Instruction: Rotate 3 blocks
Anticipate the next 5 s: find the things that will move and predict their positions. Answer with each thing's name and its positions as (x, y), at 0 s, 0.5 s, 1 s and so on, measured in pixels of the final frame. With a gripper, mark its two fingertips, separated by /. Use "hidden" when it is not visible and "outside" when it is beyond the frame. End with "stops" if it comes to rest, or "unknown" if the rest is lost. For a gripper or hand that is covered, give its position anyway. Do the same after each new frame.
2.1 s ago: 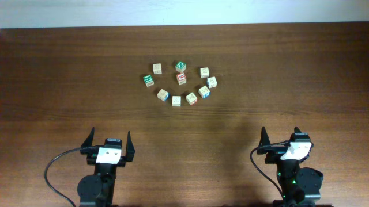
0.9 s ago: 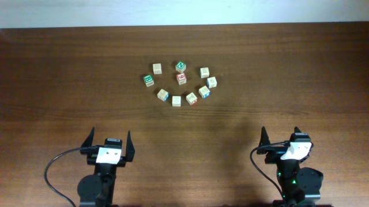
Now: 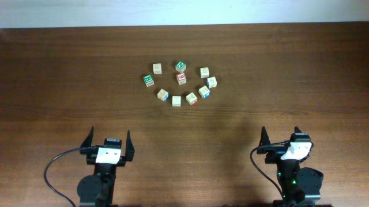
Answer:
robot's left gripper: (94, 128)/(127, 131) (92, 124)/(126, 127) (101, 89)/(133, 99) (127, 62)/(151, 69) (105, 75)/(130, 73) (100, 76)/(126, 72) stops
robot's right gripper: (264, 127)/(294, 127) (261, 125)/(292, 122) (258, 98)/(288, 95) (220, 75)/(243, 71) (197, 89)/(210, 86) (199, 89)/(209, 86) (201, 93)/(210, 90) (206, 114)/(212, 113) (210, 111)/(217, 109) (224, 123)/(231, 123) (213, 103)/(231, 103)

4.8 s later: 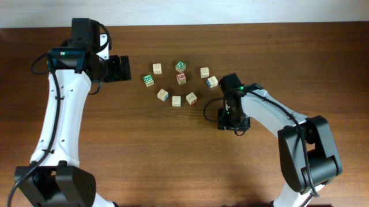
wooden block with red side: (191, 98) hidden hidden (193, 103) (194, 108) (211, 122) (214, 122) (215, 122) stops
plain wooden block: (176, 101) (176, 101) (176, 101) (176, 101) (176, 101) (176, 101) (176, 101) (178, 102) (189, 110) (201, 120) (204, 119)
robot's right gripper: (221, 129)/(235, 130) (188, 96)/(204, 90) (183, 100)/(193, 95) (190, 102)/(196, 101) (192, 108)/(197, 107) (208, 120)/(214, 120) (208, 116)/(218, 116) (171, 99)/(184, 99) (187, 112)/(193, 111) (200, 119)/(208, 119) (195, 102)/(207, 101)

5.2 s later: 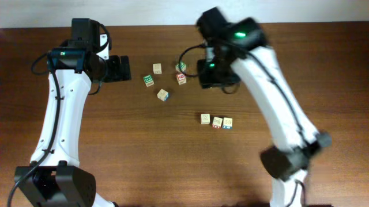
wooden block with blue side: (227, 123) hidden hidden hidden hidden hidden (223, 116) (212, 122) (207, 124) stops
wooden block with red side: (217, 122) (217, 122) hidden hidden (215, 120) (215, 120) (215, 119) (203, 124) (198, 126) stops
plain wooden block: (205, 119) (205, 119) (205, 119) (205, 119) (205, 119) (205, 119) (204, 118) (196, 119) (191, 120) (189, 125) (187, 131)
robot's right gripper: (203, 83)/(216, 82) (217, 125)/(226, 126) (213, 130)/(218, 130) (217, 128)/(222, 128) (227, 131)/(231, 131) (231, 125)/(235, 125) (231, 115)/(234, 116) (214, 118)/(217, 119) (199, 97)/(202, 97) (184, 118)/(186, 118) (179, 118)/(181, 117)

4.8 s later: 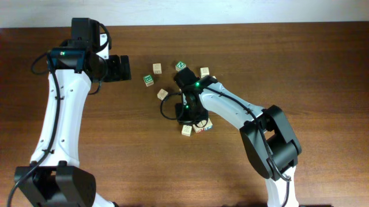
plain wooden block: (187, 131) (188, 132) (190, 132) (195, 129) stops
robot's left gripper: (98, 76)/(128, 71) (98, 76)/(128, 71) (98, 76)/(128, 71) (98, 76)/(128, 72) (98, 76)/(128, 71) (98, 76)/(128, 71) (98, 76)/(128, 71) (98, 71)/(128, 66) (134, 86)/(134, 86) (184, 131)/(184, 131) (187, 136)/(187, 136)
robot's right gripper: (182, 124)/(184, 124) (174, 134)/(176, 134) (182, 136)/(184, 135) (190, 124)/(192, 123) (201, 116)/(203, 116) (202, 116)/(203, 116) (211, 130)/(213, 130) (206, 135)/(208, 135) (226, 110)/(229, 110) (222, 122)/(224, 122) (218, 120)/(219, 120)

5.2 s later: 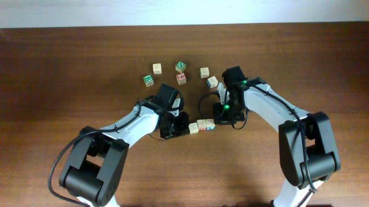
wooden block with blue side: (210, 124) (207, 122) (207, 122) (207, 122) (207, 123) (207, 124) (207, 124) (205, 125) (203, 125) stops
wooden block with red side: (201, 125) (198, 123) (198, 123) (198, 123) (198, 124) (198, 124) (197, 125) (196, 125) (195, 126) stops
plain wooden block: (193, 128) (190, 126) (190, 126) (190, 126) (190, 126) (190, 126) (189, 126) (187, 126) (186, 126) stops
robot's left gripper: (189, 133)/(189, 133) (184, 130)/(184, 130) (149, 94)/(149, 94) (130, 93)/(131, 93) (130, 93)/(132, 93) (130, 93)/(132, 93) (130, 93)/(132, 93) (143, 102)/(144, 102) (167, 115)/(167, 115) (148, 91)/(148, 91) (167, 89)/(167, 89)
robot's right gripper: (215, 123)/(217, 123) (212, 121)/(217, 121) (201, 103)/(204, 103) (199, 114)/(203, 114) (199, 117)/(203, 117) (196, 116)/(199, 115) (197, 117)/(199, 117) (216, 111)/(218, 111) (210, 126)/(212, 126) (211, 112)/(212, 112) (244, 96)/(245, 96)

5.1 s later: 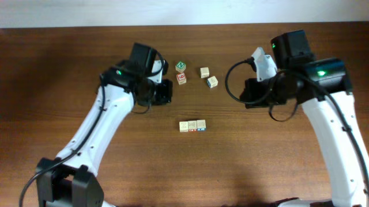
wooden block with blue side: (201, 125) (201, 125) (201, 125) (202, 125) (202, 125) (202, 125) (201, 125) (200, 124) (197, 125) (206, 127) (217, 129)
robot's left gripper: (171, 100)/(171, 100) (176, 124)/(176, 124) (179, 129)/(179, 129) (179, 127)/(179, 127) (179, 127)/(179, 127) (179, 127)/(179, 127) (179, 127)/(179, 127) (178, 127)/(178, 127) (176, 127)/(176, 127) (178, 129)/(178, 129) (179, 129)/(179, 129)
robot's right gripper: (239, 98)/(239, 98) (222, 115)/(222, 115) (214, 119)/(214, 119) (212, 121)/(212, 121) (205, 124)/(206, 124) (208, 121)/(208, 121) (208, 124)/(208, 124) (205, 123)/(205, 123) (201, 123)/(201, 123) (190, 127)/(190, 127) (221, 128)/(221, 128)

